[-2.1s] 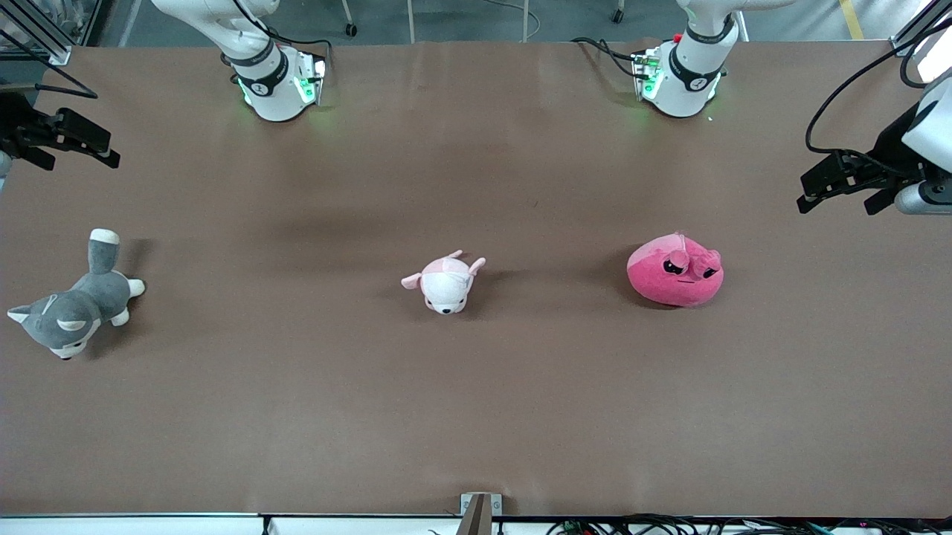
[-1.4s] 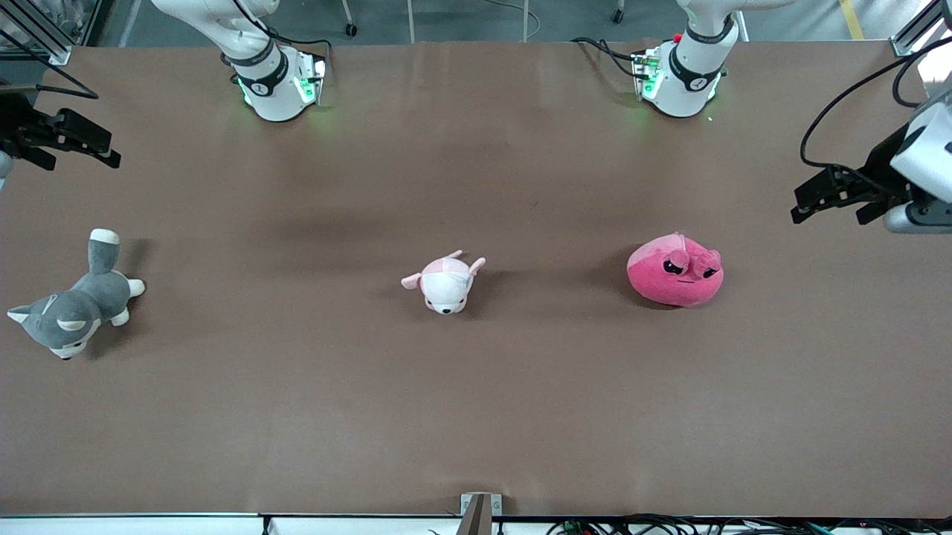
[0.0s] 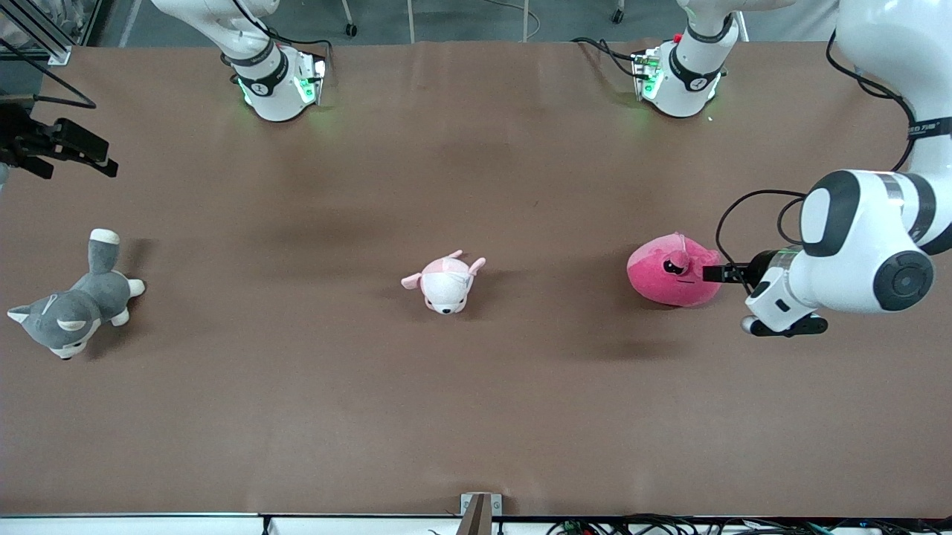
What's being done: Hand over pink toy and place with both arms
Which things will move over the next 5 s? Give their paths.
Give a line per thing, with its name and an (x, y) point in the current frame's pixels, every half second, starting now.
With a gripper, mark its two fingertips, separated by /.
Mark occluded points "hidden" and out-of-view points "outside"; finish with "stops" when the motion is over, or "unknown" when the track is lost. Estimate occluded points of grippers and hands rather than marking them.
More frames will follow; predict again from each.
round bright pink plush toy: (675, 270) (675, 271) (671, 276) (668, 281) (614, 273) (507, 238) (456, 215) (432, 213) stops
robot's left gripper: (707, 272)/(752, 270) (694, 268)/(729, 265) (703, 265)/(712, 264) (702, 270)/(707, 269) (635, 252)/(640, 250) (522, 210)/(528, 208) (453, 180)/(459, 179) (427, 180)/(432, 178) stops
robot's right gripper: (53, 172)/(113, 170) (70, 205)/(126, 205) (77, 227)/(128, 234) (106, 219)/(152, 240) (135, 214)/(173, 243) (188, 208)/(222, 243) (283, 202)/(308, 244) (329, 192)/(349, 236) (363, 178)/(384, 220) (375, 172)/(395, 210) (382, 174)/(396, 198)

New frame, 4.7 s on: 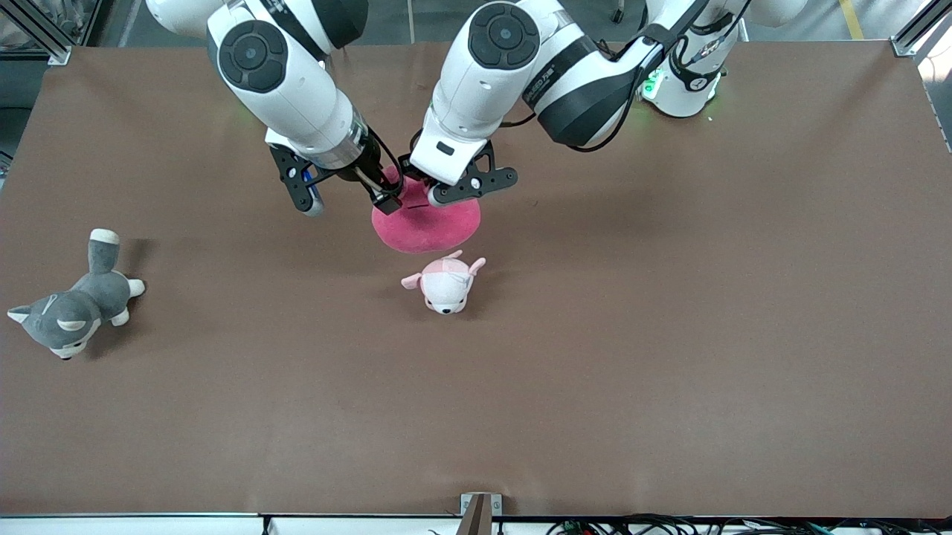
round bright pink plush toy: (425, 213) (425, 211) (414, 211) (353, 215) (270, 241) (241, 260) (262, 269) (266, 273) stops
robot's left gripper: (425, 180)/(431, 179) (425, 180)/(431, 179) (425, 180)/(430, 178) (410, 178)/(433, 173) (441, 145)/(495, 134) (601, 109)/(662, 108) (706, 112)/(768, 119) (739, 176)/(801, 181) (732, 205)/(791, 210) (750, 208)/(810, 212) (784, 203)/(849, 204)
robot's right gripper: (378, 170)/(396, 205) (384, 173)/(397, 196) (385, 182)/(388, 187) (340, 184)/(343, 189) (238, 221)/(241, 224) (189, 244)/(191, 247) (225, 257)/(226, 261) (224, 261)/(233, 273) (125, 283)/(167, 293) (69, 283)/(122, 285) (48, 281)/(107, 282)

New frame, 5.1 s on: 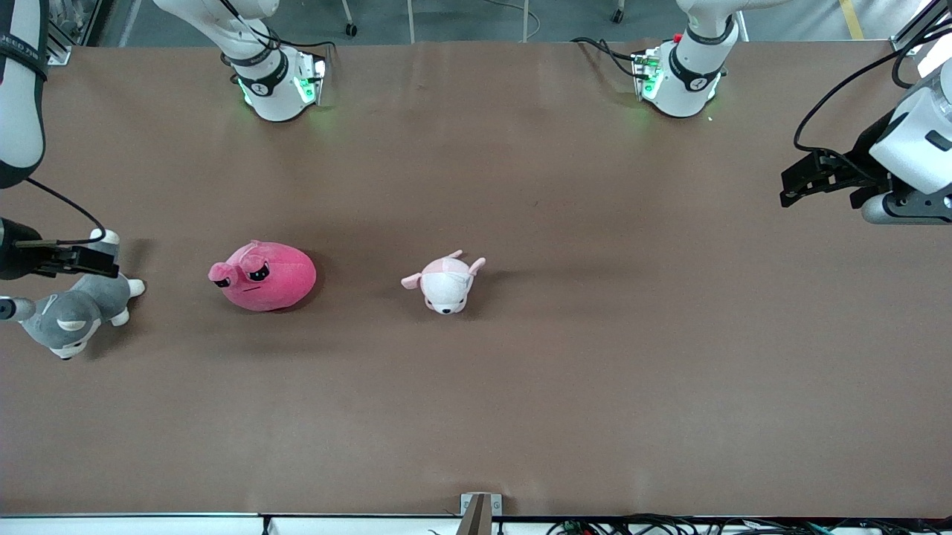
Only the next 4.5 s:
robot's left gripper: (785, 202)/(850, 203) (785, 203)/(849, 204) (789, 205)/(854, 205) (795, 207)/(859, 206) (801, 204)/(867, 209) (805, 187)/(871, 191) (806, 183)/(873, 188) stops
robot's right gripper: (54, 273)/(112, 273) (77, 263)/(131, 264) (69, 240)/(124, 242) (90, 220)/(146, 224) (81, 205)/(136, 211) (78, 184)/(134, 190) (64, 164)/(120, 170) (55, 149)/(113, 155) (54, 150)/(113, 153) (64, 146)/(123, 148)

